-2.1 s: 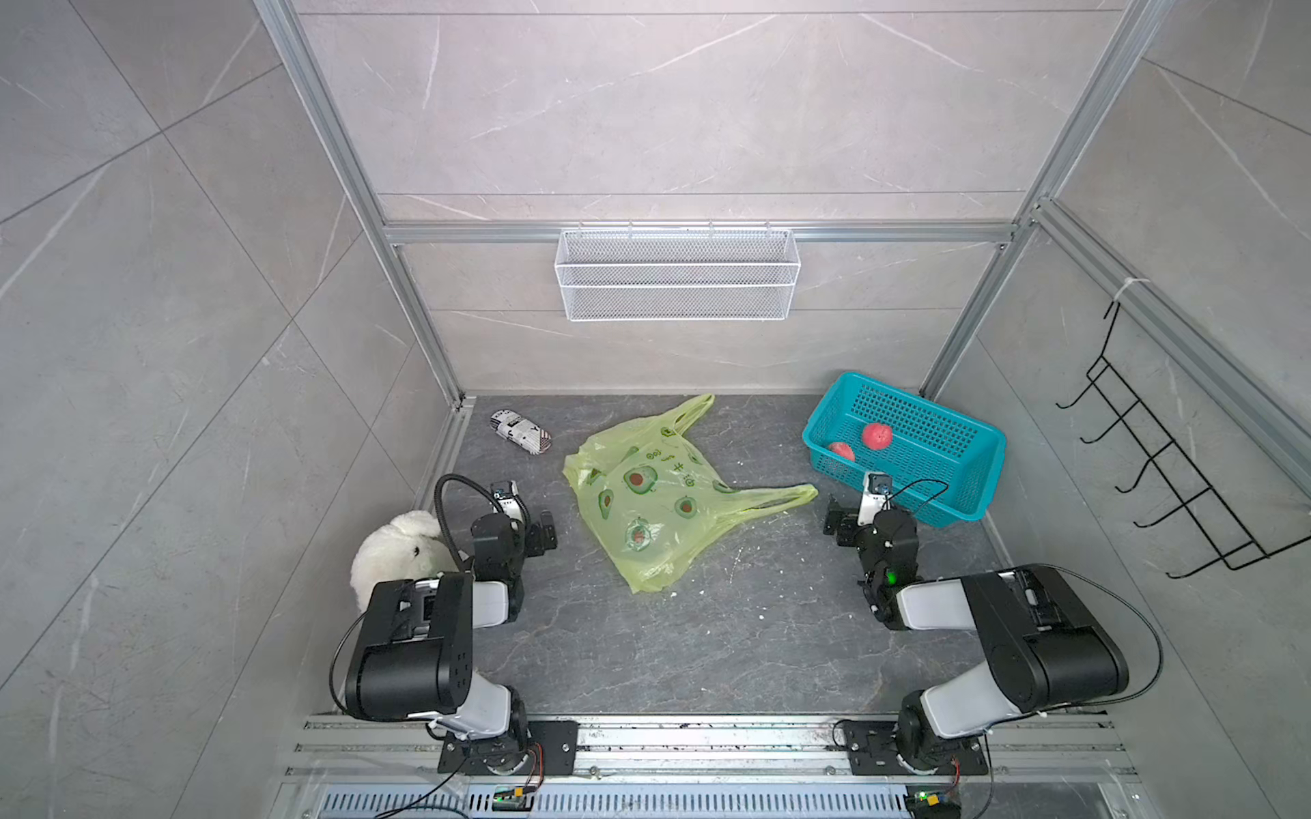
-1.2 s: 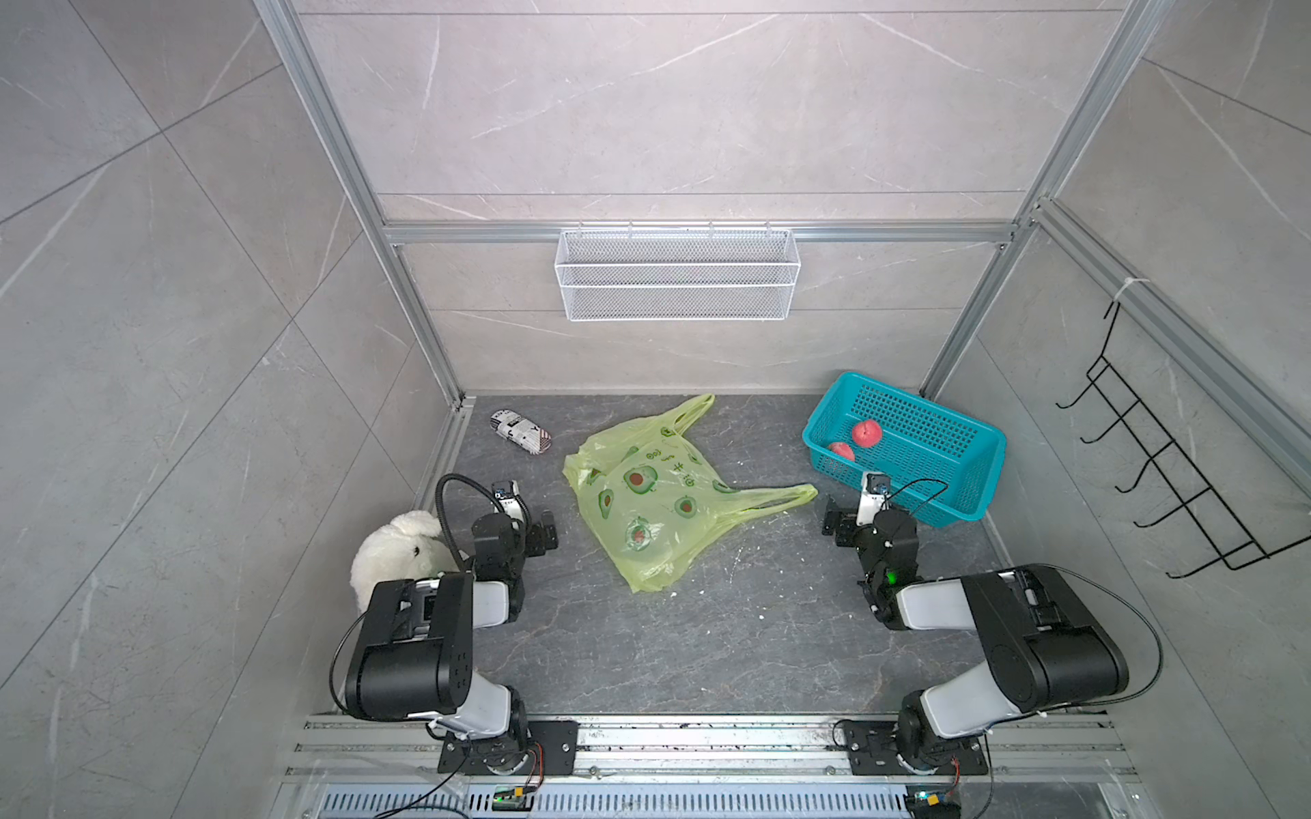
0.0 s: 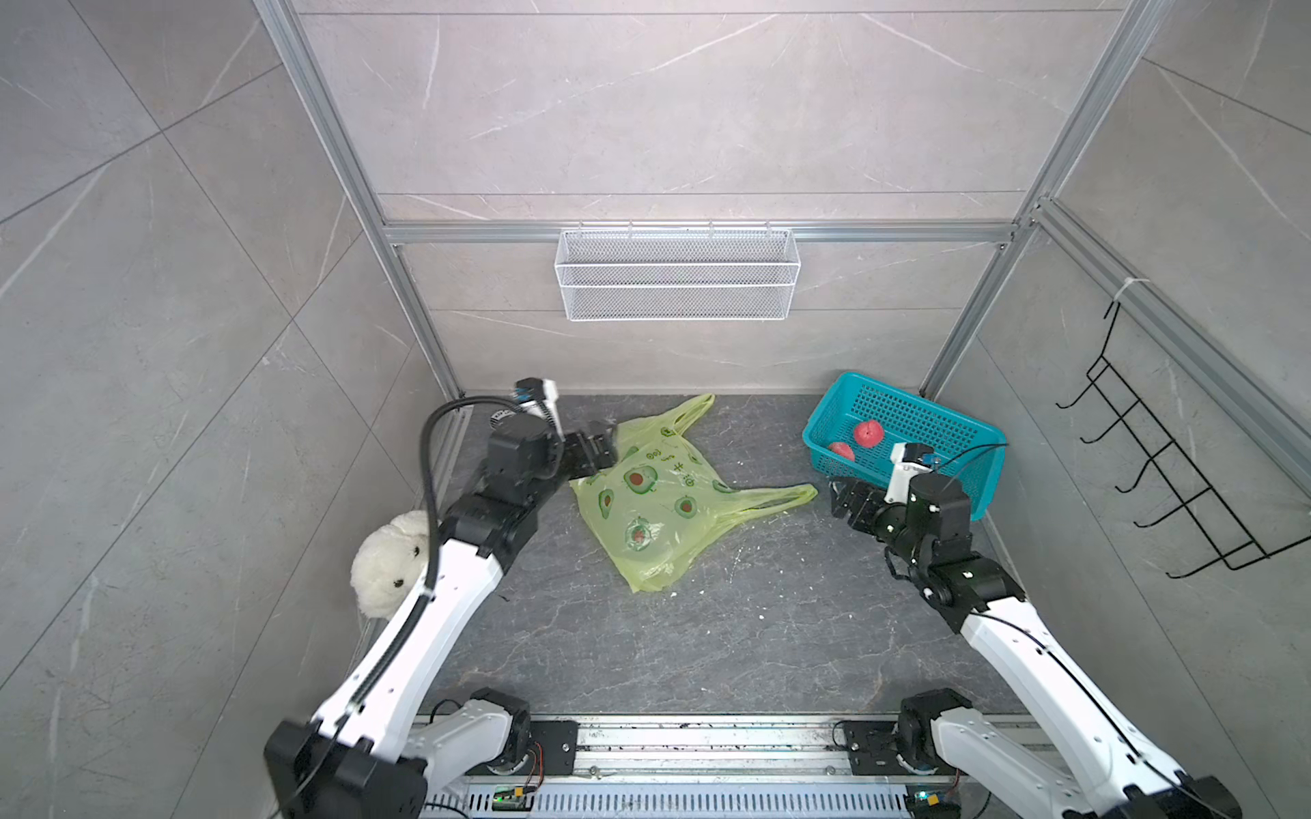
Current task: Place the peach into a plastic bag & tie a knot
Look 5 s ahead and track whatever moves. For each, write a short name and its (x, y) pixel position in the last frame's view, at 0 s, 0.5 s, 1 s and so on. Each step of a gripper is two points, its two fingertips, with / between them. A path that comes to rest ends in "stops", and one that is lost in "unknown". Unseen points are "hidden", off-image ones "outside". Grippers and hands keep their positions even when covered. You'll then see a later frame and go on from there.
green plastic bag: (660, 498) (660, 498) (660, 499) (659, 500) (657, 500) (649, 502) (633, 519) (631, 563) (633, 580) (643, 580) (692, 536)
robot's left gripper: (566, 437)/(616, 425) (696, 443)/(747, 439) (680, 494)/(719, 489) (700, 501)/(701, 501) (685, 494)/(698, 492) (626, 512)/(676, 501) (618, 498)/(672, 481) (626, 523)/(677, 502) (616, 548)/(661, 515) (708, 555)/(732, 546) (731, 484)/(731, 484)
robot's right gripper: (831, 479)/(872, 493) (785, 509)/(825, 513) (790, 507)/(830, 514) (791, 506)/(830, 513) (758, 487)/(793, 503) (720, 497)/(738, 513) (692, 493)/(693, 493) (676, 564)/(677, 563) (669, 613)/(669, 612) (680, 604)/(680, 602) (688, 604)/(696, 589)

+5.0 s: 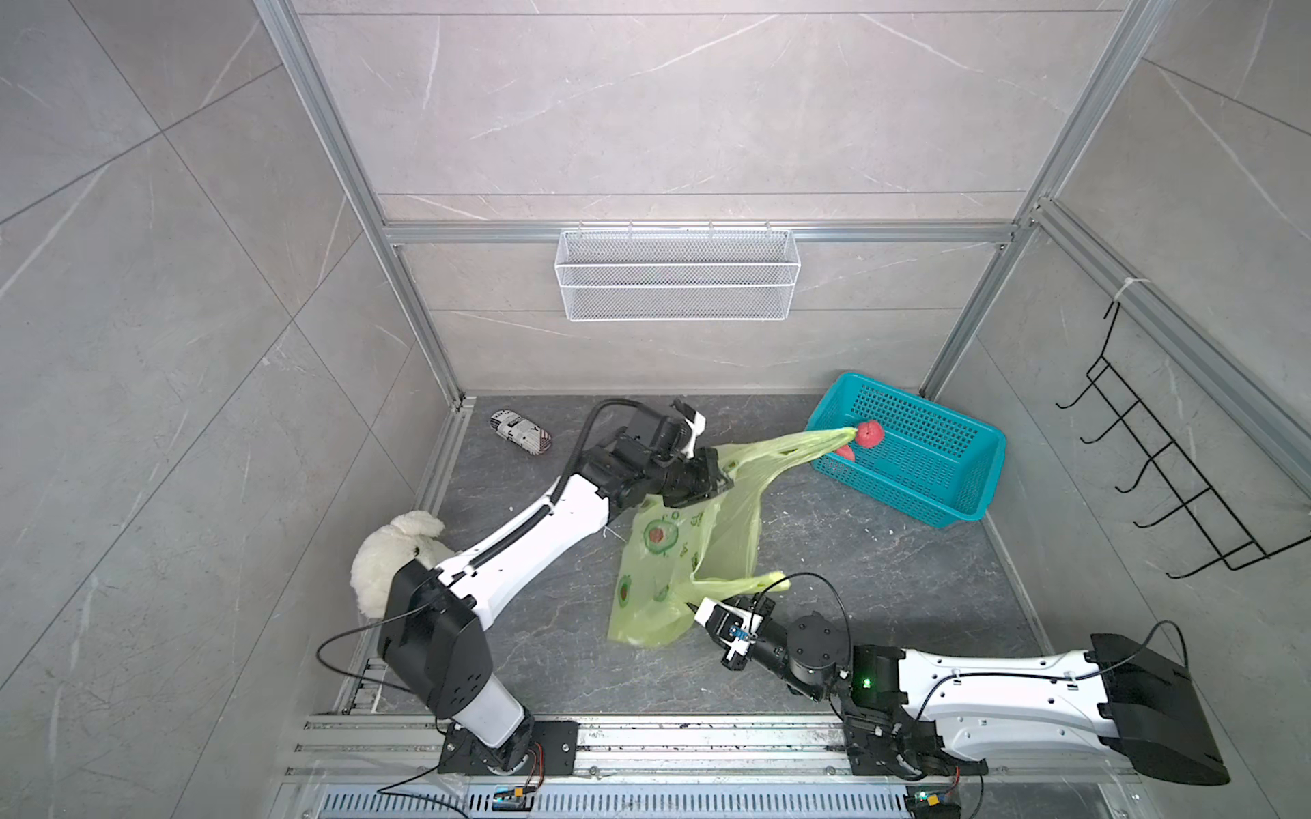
green plastic bag: (692, 536) (680, 502) (670, 540) (671, 552) (674, 549) (679, 514) (692, 500) (688, 502) stops
robot's left gripper: (731, 484)/(731, 484) (652, 466)/(653, 466) (650, 499)/(651, 499) (644, 506)/(645, 506) (647, 497)/(648, 497) (664, 458)/(664, 458) (664, 470)/(664, 470) (664, 469)/(664, 469) (668, 472)/(669, 472) (673, 476)/(673, 476) (677, 480)/(677, 480)
robot's right gripper: (688, 604)/(696, 589) (740, 582)/(777, 547) (843, 472)/(908, 471) (735, 482)/(771, 485) (707, 510)/(732, 513) (747, 499)/(748, 499) (765, 495)/(780, 500) (819, 461)/(844, 471) (872, 433)/(904, 460) (856, 409)/(885, 437) (859, 416)/(884, 441)

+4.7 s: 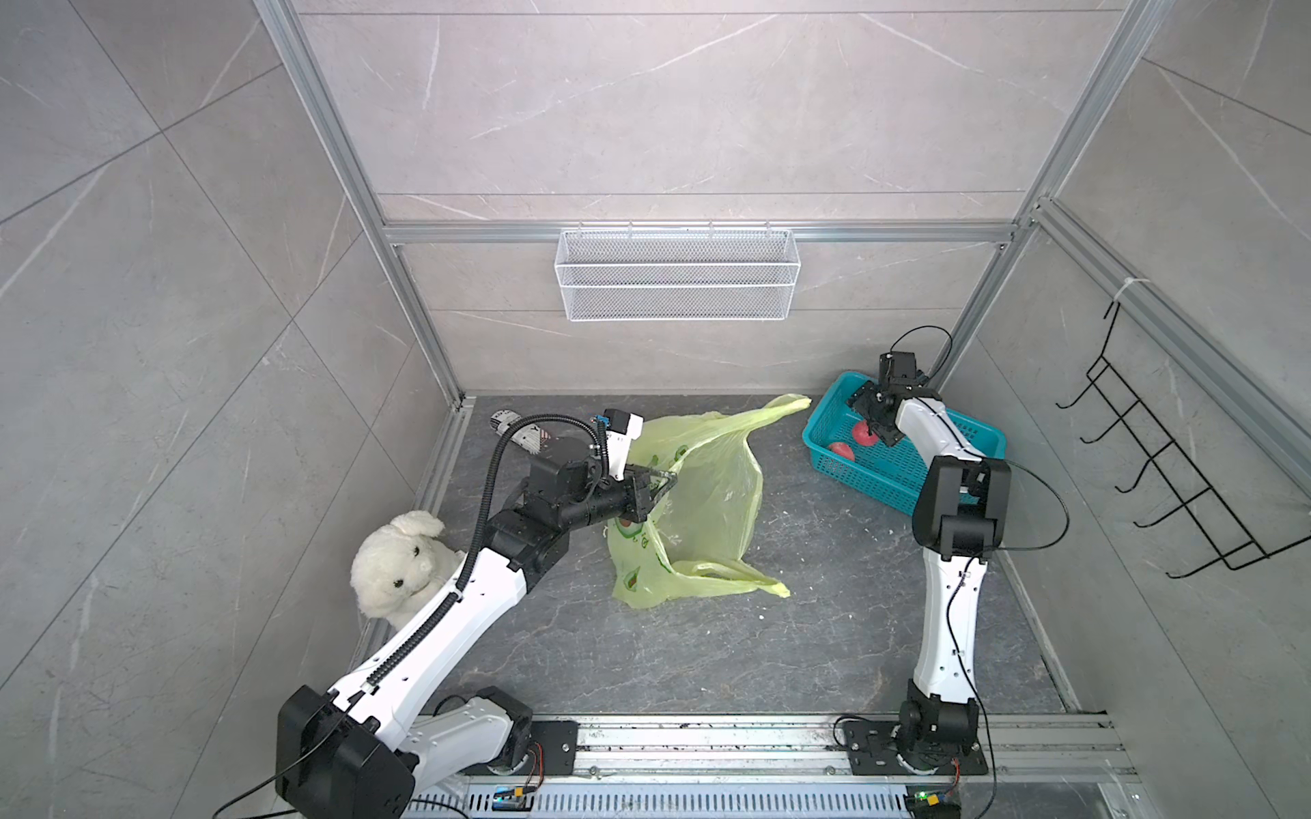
red-pink peach: (866, 432) (866, 432) (868, 421) (803, 461) (719, 514) (659, 543) (650, 541) stops
robot's right gripper: (858, 402)/(886, 430) (859, 423)/(875, 439) (864, 411)/(880, 428) (786, 446)/(804, 454) (685, 506)/(710, 510) (671, 499)/(702, 506) (792, 493)/(823, 497) (850, 494)/(893, 515) (844, 428)/(875, 453) (833, 433)/(861, 457) (826, 439)/(848, 459)

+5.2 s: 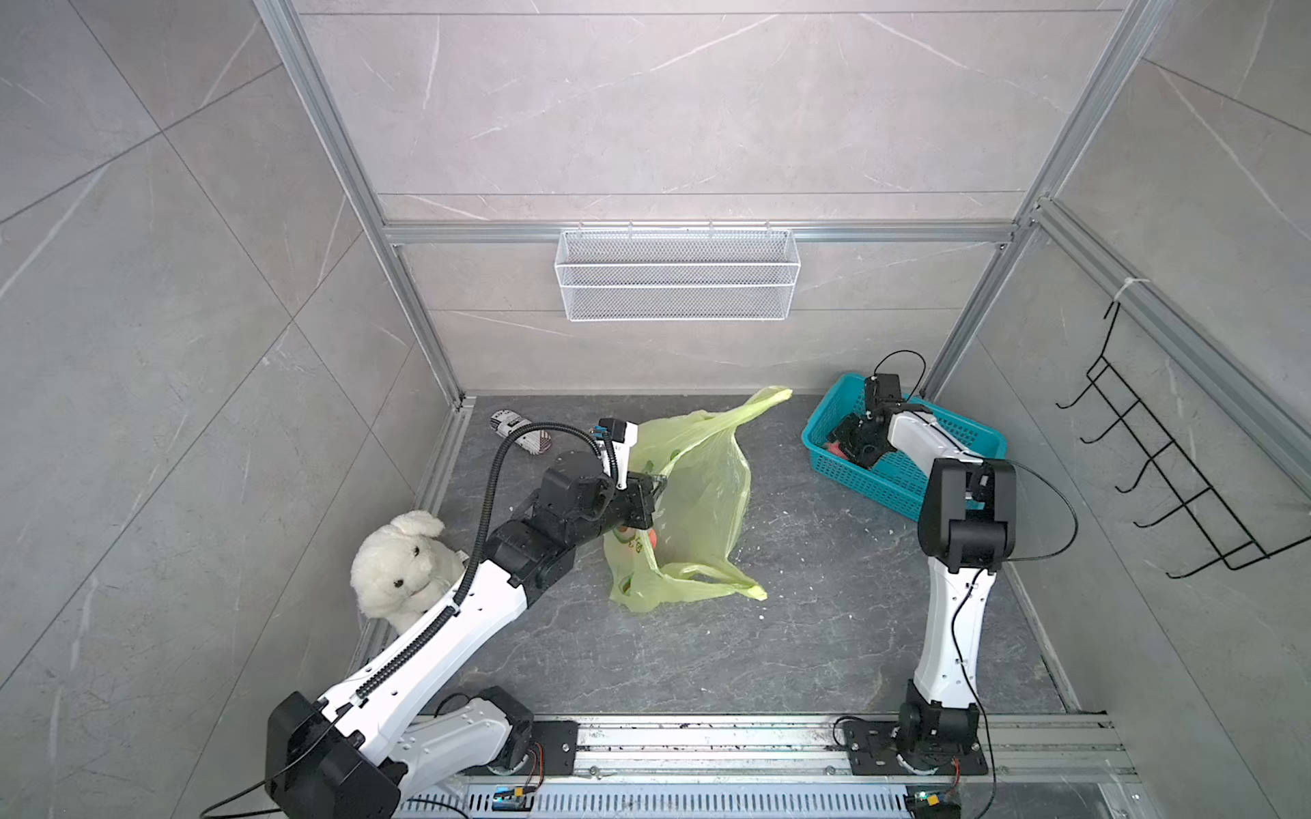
green plastic bag: (680, 508) (680, 508) (680, 508) (680, 508) (679, 507) (673, 506) (662, 502) (656, 500) (646, 502) stops
orange-pink peach with leaf: (838, 448) (843, 439) (833, 439) (776, 507) (693, 529) (669, 561) (661, 563) stops
robot's left gripper: (665, 481)/(666, 481) (666, 481)/(666, 482) (667, 483)/(667, 483) (667, 483)/(667, 483) (663, 481)/(664, 481) (639, 474)/(640, 474) (633, 483)/(633, 483) (641, 483)/(642, 483) (636, 486)/(637, 486) (633, 488)/(634, 488) (624, 485)/(625, 485)
robot's right gripper: (829, 440)/(847, 458) (849, 408)/(866, 427) (830, 415)/(846, 434) (774, 488)/(788, 498) (684, 495)/(708, 504) (654, 474)/(690, 493) (762, 476)/(800, 486) (743, 601)/(771, 568) (632, 629)/(681, 572) (622, 570)/(685, 534) (660, 534)/(661, 533)

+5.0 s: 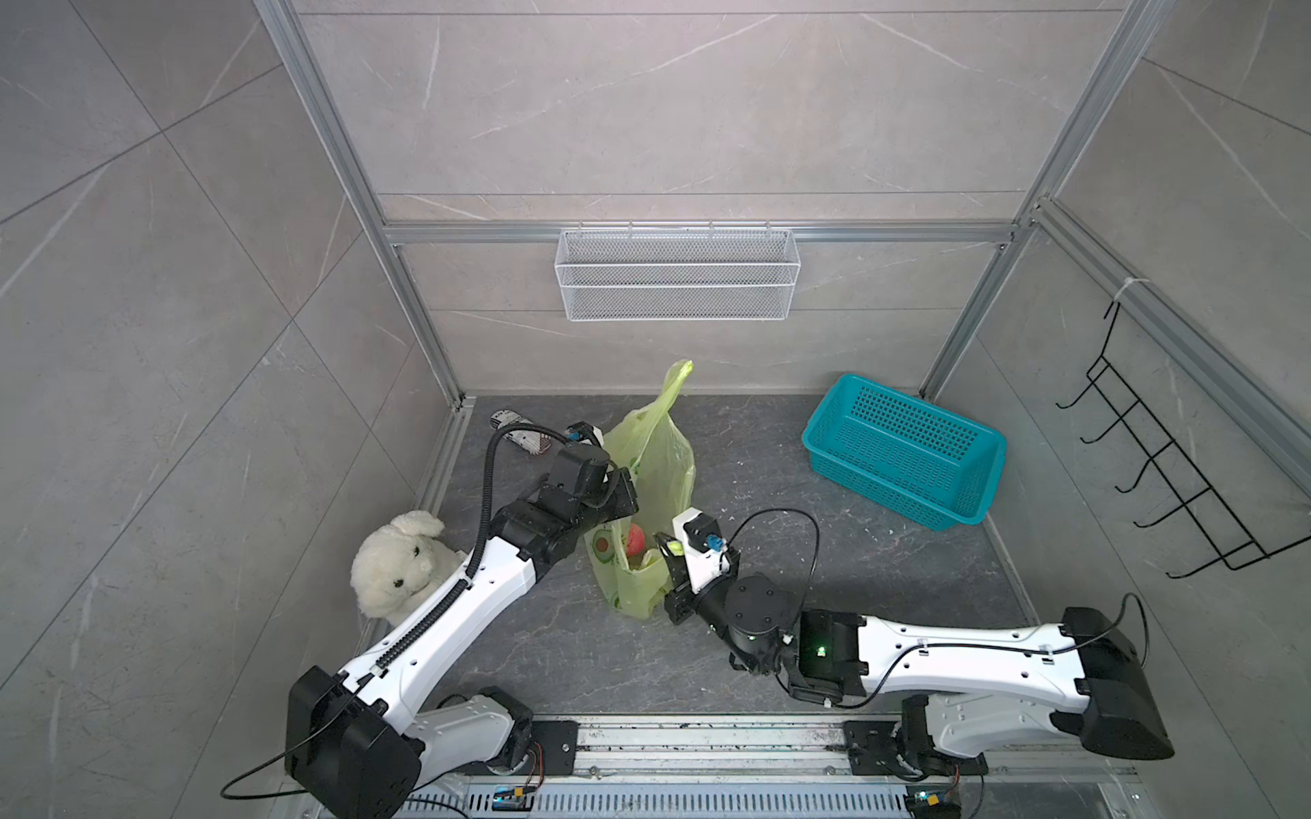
green plastic bag: (637, 502) (633, 511) (635, 518) (635, 522) (635, 522) (639, 522) (647, 524) (678, 534) stops
red-pink peach: (633, 541) (630, 552) (639, 557) (637, 555) (637, 555) (639, 555) (649, 561) (682, 569) (690, 575) stops
orange-pink peach with leaf: (651, 565) (653, 564) (664, 567) (664, 567) (664, 567) (666, 567) (675, 569) (707, 571) stops
robot's left gripper: (626, 486)/(627, 485) (591, 464)/(630, 456) (570, 427)/(614, 422) (629, 392)/(659, 401) (652, 378)/(674, 388) (677, 379)/(677, 379) (663, 386)/(663, 387) (633, 418)/(634, 419) (577, 430)/(624, 438) (558, 402)/(594, 402) (601, 390)/(618, 390)
robot's right gripper: (657, 536)/(659, 535) (685, 500)/(686, 499) (692, 532)/(692, 531) (698, 539)/(698, 538) (698, 542)/(698, 541) (704, 537)/(704, 536) (732, 506)/(733, 505) (790, 470)/(790, 470) (782, 478)/(782, 477) stops

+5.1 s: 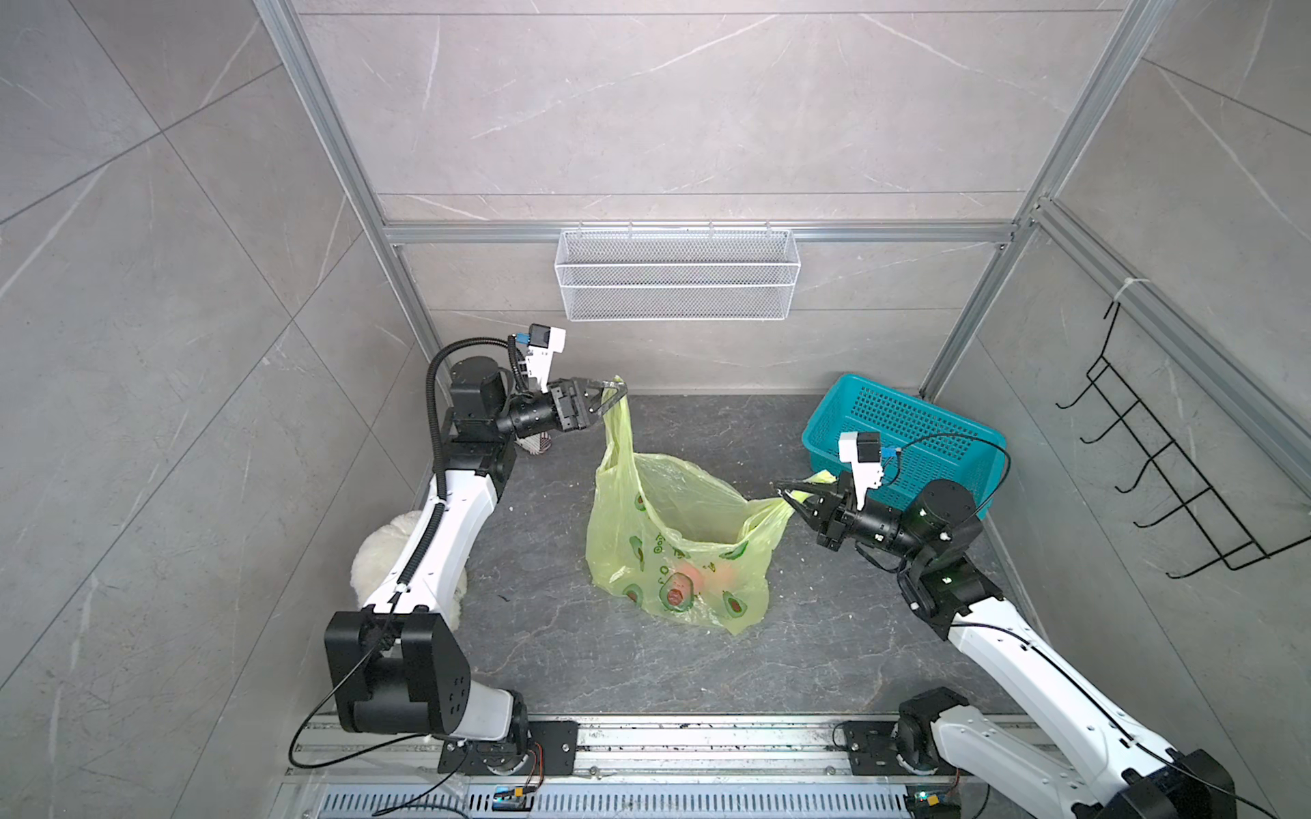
green plastic bag: (678, 536) (679, 537) (682, 539) (693, 550) (698, 574) stops
orange-pink peach with leaf: (715, 575) (716, 575) (718, 574) (728, 565) (733, 555) stops
robot's left gripper: (609, 389)/(625, 389) (632, 400)/(652, 406) (664, 428)/(665, 429) (702, 479)/(703, 479) (726, 545)/(726, 546) (729, 554)/(729, 554) (731, 544)/(732, 544) (728, 532)/(729, 532) (729, 533)/(729, 534) (737, 538)/(738, 538) (741, 541)/(741, 541)
robot's right gripper: (776, 484)/(776, 484) (773, 486)/(773, 485) (773, 486)/(773, 485) (767, 455)/(768, 454) (731, 473)/(734, 475) (704, 481)/(714, 489) (736, 465)/(754, 476) (755, 475)/(766, 478) (750, 472)/(751, 473) (728, 475)/(729, 476) (732, 469)/(735, 477)

